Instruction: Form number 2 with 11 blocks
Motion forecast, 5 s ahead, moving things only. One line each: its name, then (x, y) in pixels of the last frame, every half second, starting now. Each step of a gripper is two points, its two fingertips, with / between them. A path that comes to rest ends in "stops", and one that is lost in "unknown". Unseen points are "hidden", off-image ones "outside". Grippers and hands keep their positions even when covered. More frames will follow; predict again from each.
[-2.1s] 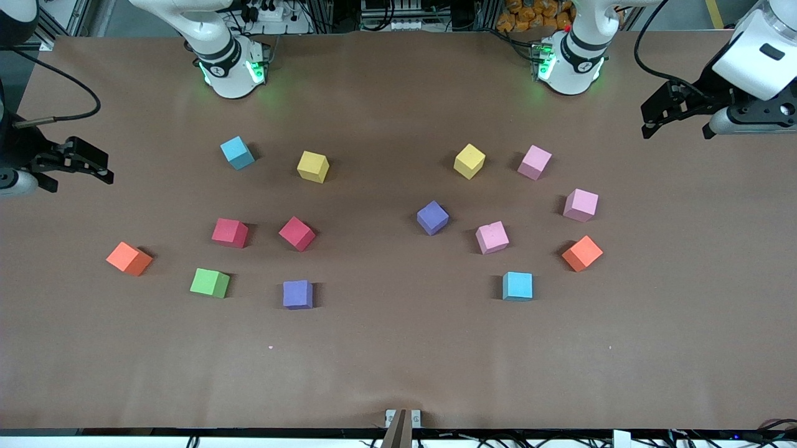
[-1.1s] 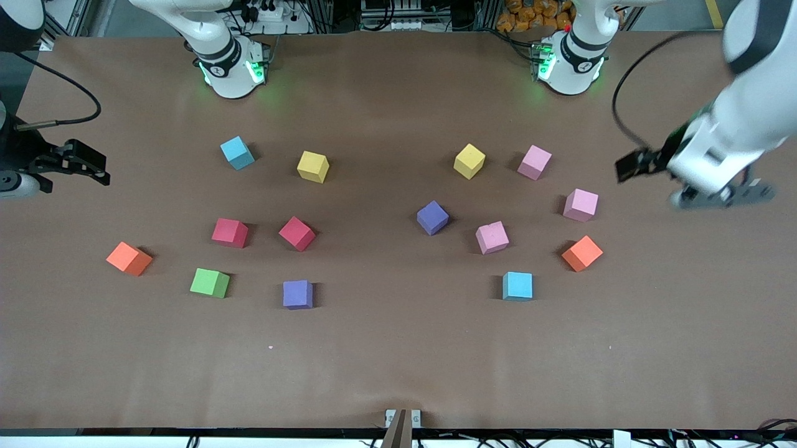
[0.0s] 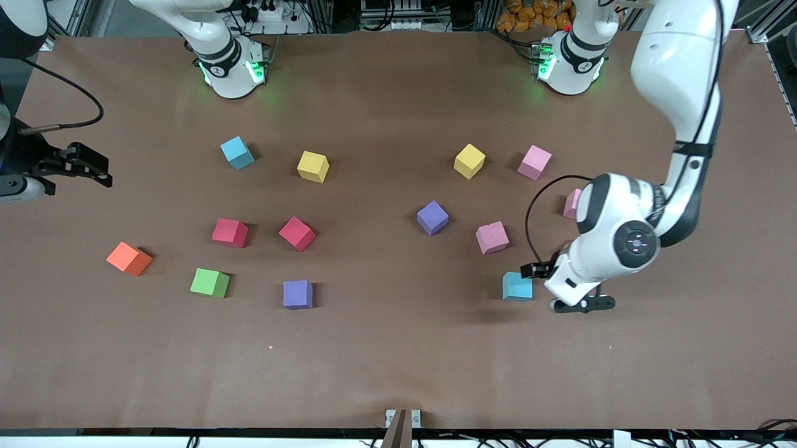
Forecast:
cyan block: (517, 286) (517, 286) (517, 286) (518, 287) (520, 288) hidden hidden hidden hidden hidden (385, 138)
robot's left gripper: (528, 276)/(563, 273) (509, 291)/(542, 288) (496, 293)/(529, 291) (499, 292)/(528, 291) (507, 296)/(527, 294) (508, 283)/(528, 280) (465, 232)/(485, 228) (410, 180)/(429, 176) (375, 139)/(394, 138) (377, 142)/(394, 141) (371, 144)/(396, 143)
robot's right gripper: (57, 190)/(109, 183) (58, 190)/(110, 183) (58, 190)/(110, 183) (70, 194)/(121, 186) (116, 219)/(163, 208) (148, 233)/(193, 220) (200, 252)/(241, 240) (229, 281)/(266, 272) (255, 292)/(290, 282) (271, 299)/(304, 290) (277, 298)/(310, 290)

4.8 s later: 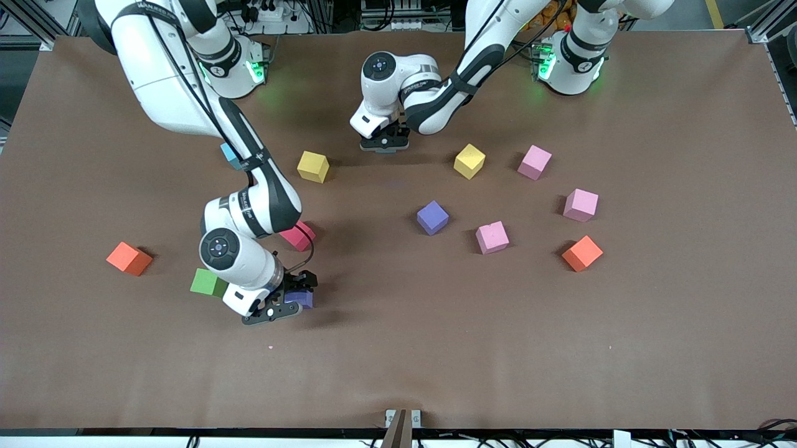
purple block: (298, 294) (298, 294) (301, 291) (297, 274) (307, 236) hidden hidden (354, 148) (357, 143) (362, 136) (363, 137)
purple block: (432, 218) (432, 218) (432, 218) (432, 218) (432, 218) (432, 218) (433, 218) (434, 218) (437, 210) (440, 199) (439, 183)
robot's left gripper: (376, 144)/(394, 143) (367, 146)/(397, 144) (396, 188)/(425, 176) (422, 226)/(443, 203) (419, 226)/(438, 202) (422, 228)/(440, 204) (422, 228)/(441, 204) (425, 228)/(443, 206) (429, 224)/(441, 210) (436, 207)/(446, 190) (443, 195)/(445, 176)
robot's right gripper: (276, 298)/(309, 289) (279, 302)/(311, 294) (293, 301)/(313, 296) (286, 280)/(305, 275) (296, 241)/(314, 233) (320, 190)/(331, 175) (341, 160)/(345, 143) (354, 155)/(354, 139) (365, 146)/(363, 131) stops

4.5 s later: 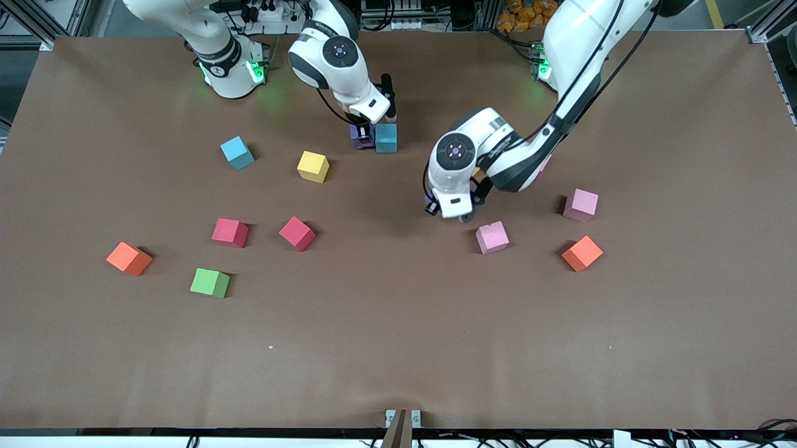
purple block: (440, 199) (439, 183) (439, 167) (438, 151) (427, 143) (416, 135) (410, 133) stops
robot's left gripper: (436, 207)/(446, 190) (443, 195)/(445, 176) (435, 169)/(437, 150) (438, 164)/(439, 145) (432, 154)/(431, 136) (418, 145)/(417, 127) (411, 141)/(410, 123) (409, 140)/(407, 123) (411, 145)/(410, 128) (413, 151)/(412, 123) (425, 154)/(425, 125)
robot's right gripper: (367, 141)/(365, 125) (366, 145)/(365, 129) (367, 146)/(365, 128) (366, 150)/(364, 126) (342, 154)/(342, 128) (308, 175)/(308, 147) (296, 172)/(301, 146) (299, 172)/(309, 143) (311, 166)/(321, 139) (315, 169)/(324, 142) (305, 177)/(314, 150)

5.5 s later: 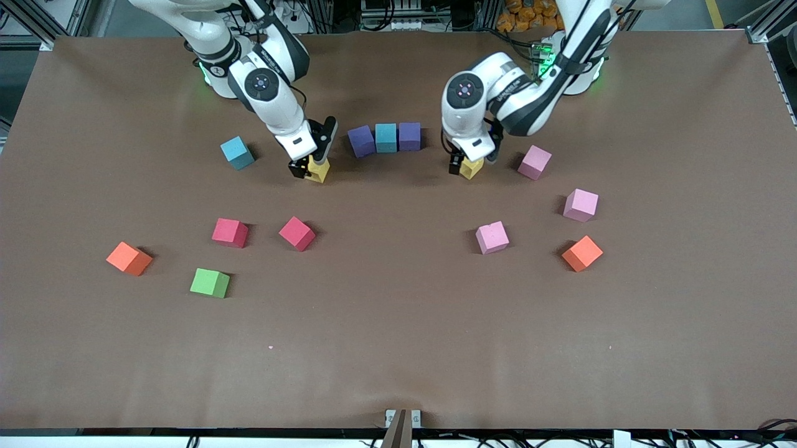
yellow block: (314, 167) (314, 166) (311, 169) (306, 172) (302, 175) (300, 176) (295, 176) stops
yellow block: (470, 161) (470, 161) (471, 161) (472, 162) (468, 168) (445, 177) (428, 174) (415, 167) (407, 161) stops
robot's left gripper: (457, 168)/(464, 139) (471, 168)/(487, 142) (465, 170)/(481, 146) (461, 170)/(476, 146) (460, 170)/(470, 155) (436, 181)/(451, 172) (408, 169)/(426, 166) (403, 164)/(421, 163) (397, 157)/(414, 157) stops
robot's right gripper: (308, 174)/(318, 147) (309, 175)/(318, 148) (309, 177)/(314, 161) (301, 179)/(307, 163) (296, 180)/(303, 165) (292, 181)/(299, 165) (280, 181)/(289, 165) stops

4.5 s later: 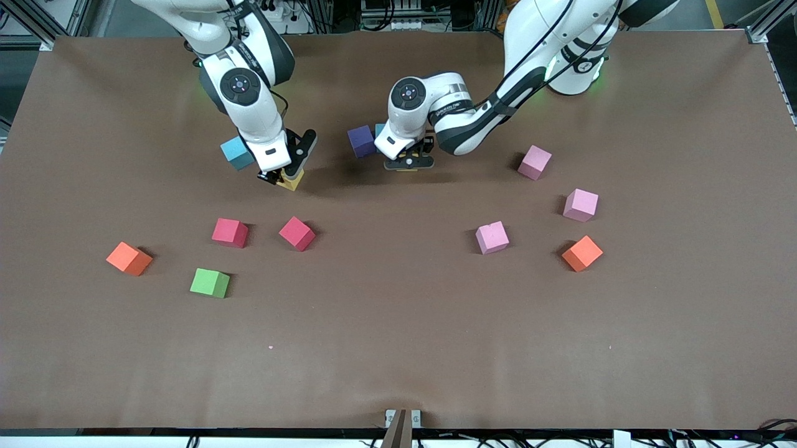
yellow block: (289, 175) (292, 177) (295, 178) (310, 179) (367, 163) (401, 177) stops
robot's left gripper: (397, 155)/(415, 154) (394, 154)/(419, 153) (402, 176)/(433, 169) (471, 232)/(502, 219) (477, 242)/(508, 233) (475, 244)/(506, 236) (482, 248)/(514, 239) (477, 243)/(508, 232) (478, 241)/(506, 231) (483, 239)/(502, 232) (488, 243)/(505, 235)
robot's right gripper: (279, 180)/(288, 165) (280, 180)/(288, 165) (280, 179)/(290, 164) (294, 184)/(307, 169) (356, 161)/(374, 151) (395, 175)/(413, 171) (398, 183)/(416, 180) stops

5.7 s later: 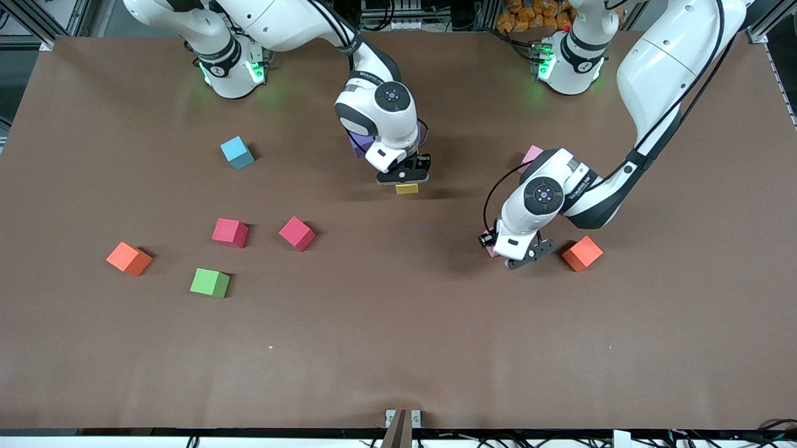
pink block: (498, 241) (498, 241) (494, 241) (470, 227) (424, 194) (383, 165) (376, 164) (379, 169) (382, 176) stops
robot's left gripper: (488, 243)/(505, 235) (488, 244)/(505, 235) (487, 247)/(503, 236) (458, 228)/(471, 215) (414, 198)/(423, 181) (377, 171)/(382, 153) (373, 173)/(374, 155) (378, 179)/(379, 161) (379, 184)/(380, 166) stops
robot's right gripper: (398, 179)/(415, 178) (392, 178)/(423, 176) (384, 175)/(418, 173) (303, 211)/(340, 202) (288, 229)/(320, 212) (275, 238)/(303, 218) (282, 243)/(308, 221) (287, 245)/(311, 222) (287, 246)/(310, 223) (293, 243)/(308, 229) (293, 244)/(307, 230)

